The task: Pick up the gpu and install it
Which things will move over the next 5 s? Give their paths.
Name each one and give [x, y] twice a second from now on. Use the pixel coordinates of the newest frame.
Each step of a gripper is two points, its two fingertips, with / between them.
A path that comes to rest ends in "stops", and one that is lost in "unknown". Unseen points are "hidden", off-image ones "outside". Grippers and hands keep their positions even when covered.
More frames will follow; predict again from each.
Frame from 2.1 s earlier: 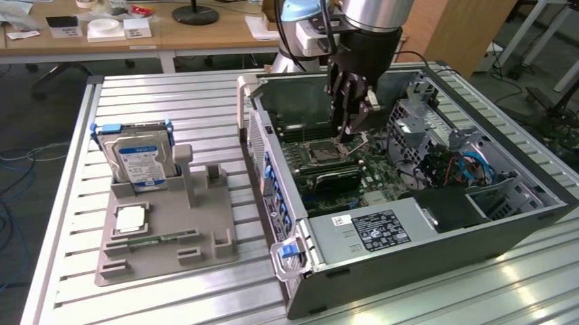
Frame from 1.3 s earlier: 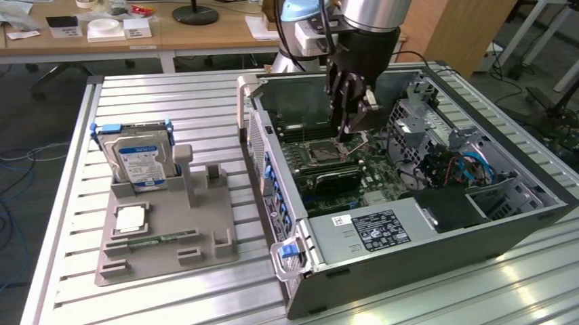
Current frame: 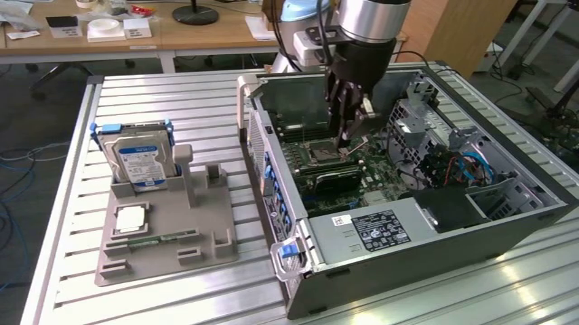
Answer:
gripper: [333, 131]/[341, 146] [332, 133]/[340, 148] [332, 134]/[340, 149] [332, 135]/[340, 150] [332, 135]/[340, 150] [332, 135]/[340, 150] [332, 135]/[340, 150] [332, 135]/[340, 150] [333, 138]/[339, 148] [336, 143]/[336, 143] [336, 143]/[336, 143]

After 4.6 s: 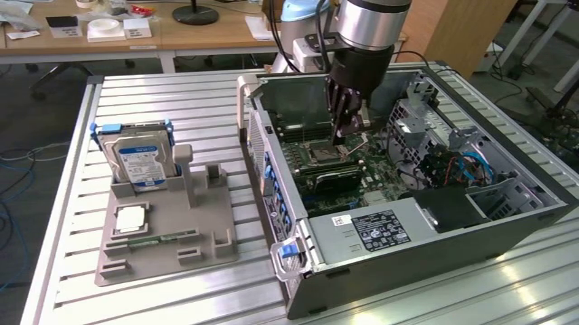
gripper: [336, 143]/[336, 143] [335, 144]/[336, 144] [334, 147]/[334, 148] [333, 151]/[333, 151] [333, 153]/[333, 154] [333, 156]/[333, 156] [332, 158]/[332, 158] [332, 158]/[332, 158] [332, 159]/[332, 160] stops

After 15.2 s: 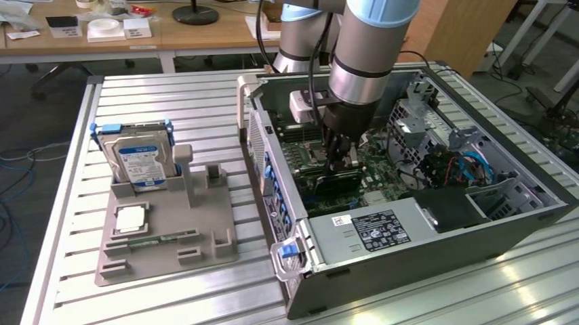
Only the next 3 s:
gripper: [329, 174]/[329, 174] [329, 173]/[329, 173] [331, 169]/[331, 169] [332, 164]/[332, 164] [333, 160]/[333, 160] [334, 156]/[335, 156] [335, 153]/[336, 153]

